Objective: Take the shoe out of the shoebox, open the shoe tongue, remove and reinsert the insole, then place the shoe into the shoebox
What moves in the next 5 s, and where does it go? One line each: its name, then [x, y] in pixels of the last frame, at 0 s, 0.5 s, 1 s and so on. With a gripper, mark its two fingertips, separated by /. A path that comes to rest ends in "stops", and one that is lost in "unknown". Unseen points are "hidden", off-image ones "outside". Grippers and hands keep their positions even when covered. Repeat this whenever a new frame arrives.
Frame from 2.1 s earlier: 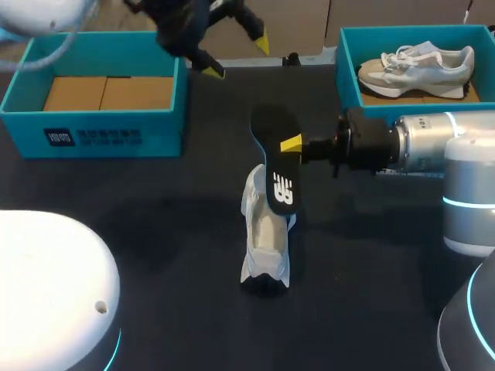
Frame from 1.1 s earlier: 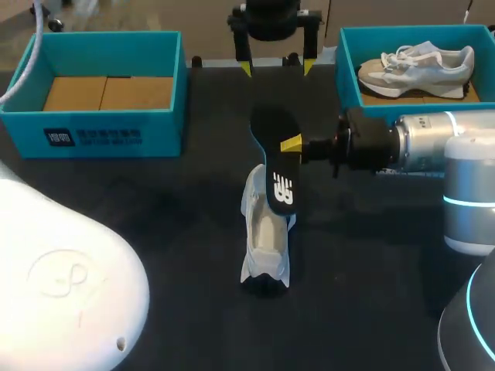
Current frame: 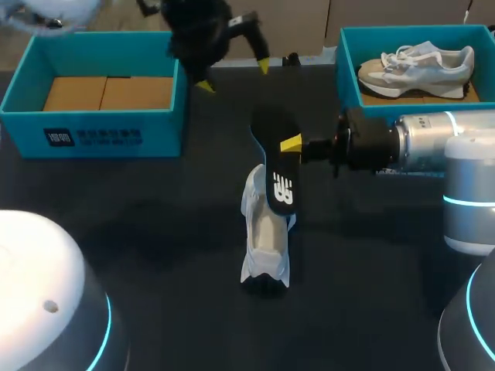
robot's left gripper: [263, 70]/[216, 87] [243, 61]/[212, 96] [227, 75]/[210, 114] [220, 87]/[218, 128] [233, 104]/[236, 141] [255, 113]/[255, 149] [268, 123]/[267, 145] [276, 127]/[275, 140] [278, 132]/[278, 138] stops

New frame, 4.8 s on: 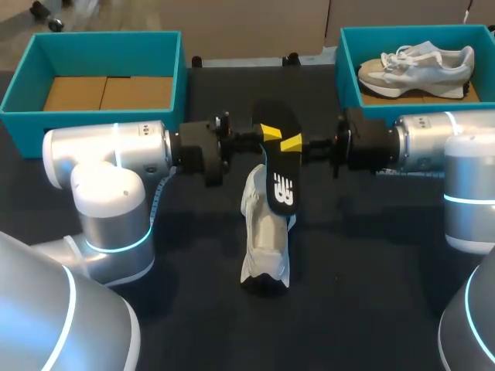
black insole with white logo: [278, 155] [257, 165] [235, 175] [217, 182] [223, 196] [228, 215] [230, 230] [235, 241] [243, 233] [248, 234] [245, 238]
robot's left gripper: [280, 136]/[280, 138] [272, 138]/[271, 141] [246, 152]/[246, 155] [225, 160]/[224, 163] [234, 176]/[234, 180] [235, 190]/[235, 194] [239, 225]/[238, 228] [241, 231]/[241, 234] [259, 230]/[259, 233] [264, 233]/[264, 237] [259, 234]/[258, 237]
robot's right gripper: [281, 149]/[281, 152] [294, 153]/[298, 169] [315, 156]/[316, 169] [338, 169]/[344, 165] [341, 180]/[348, 163] [345, 203]/[353, 169] [335, 230]/[338, 189] [333, 240]/[336, 199] [316, 247]/[317, 209] [310, 252]/[310, 214] [301, 249]/[301, 213]

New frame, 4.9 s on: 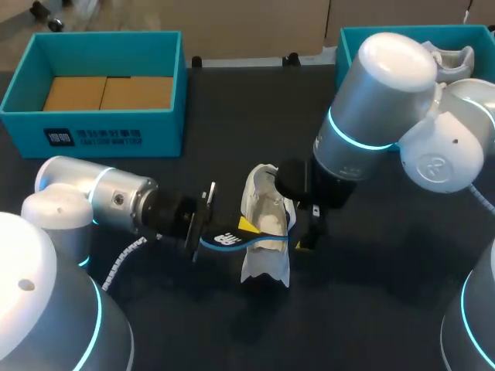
black insole with white logo: [244, 237] [245, 239] [242, 240] [243, 243] [249, 243] [254, 238] [261, 234] [266, 233] [264, 240] [265, 236] [266, 232]
robot's left gripper: [259, 235]/[258, 238] [260, 236]/[259, 239] [258, 236]/[257, 239] [258, 238]/[257, 241] [263, 239]/[263, 241] [264, 235]/[264, 238] [268, 231]/[267, 234] [269, 232]/[268, 234] [271, 227]/[269, 240] [275, 234]/[274, 237] [271, 233]/[270, 235]
robot's right gripper: [302, 247]/[303, 211] [297, 255]/[297, 218] stops

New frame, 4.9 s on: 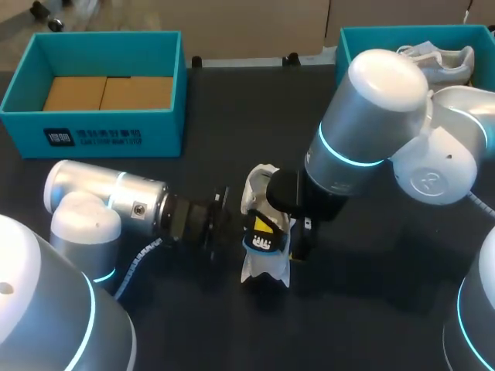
black insole with white logo: [265, 233] [266, 230] [268, 227] [268, 224] [268, 222] [268, 221] [269, 222] [270, 219] [266, 220] stops
robot's left gripper: [272, 233]/[271, 236] [273, 229]/[273, 232] [277, 225]/[274, 239] [274, 236]/[273, 238] [274, 229]/[273, 231] [278, 223]/[275, 239] [276, 237]/[276, 240] [278, 231]/[278, 234] [275, 229]/[273, 242] [272, 235]/[271, 238] [274, 224]/[271, 241]

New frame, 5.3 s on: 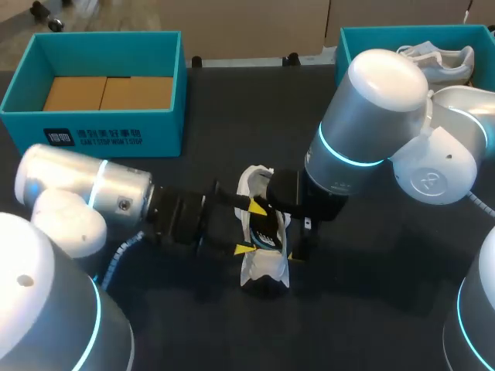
robot's left gripper: [266, 215]/[257, 245] [248, 214]/[238, 233] [242, 197]/[224, 219] [240, 190]/[226, 200] [234, 193]/[233, 193] [239, 205]/[238, 205] [243, 209]/[242, 209] [251, 226]/[250, 226] [252, 241]/[252, 240] [260, 239]/[259, 239] [259, 253]/[259, 253]
robot's right gripper: [294, 258]/[295, 221] [303, 253]/[303, 216] [350, 239]/[349, 201] [368, 240]/[366, 201] [368, 240]/[366, 201] [392, 231]/[391, 194] [400, 236]/[399, 197] stops

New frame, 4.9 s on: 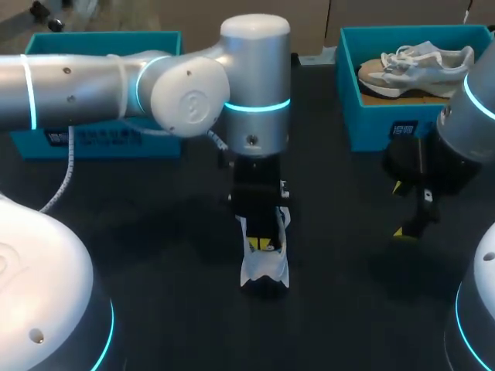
robot's left gripper: [260, 249]/[259, 248] [265, 256]/[264, 256] [265, 263]/[264, 263] [267, 266]/[266, 266] [265, 251]/[264, 251] [262, 271]/[261, 271] [267, 264]/[266, 263] [268, 266]/[267, 266] [267, 235]/[266, 235] [270, 233]/[259, 233] [284, 231]/[243, 229]

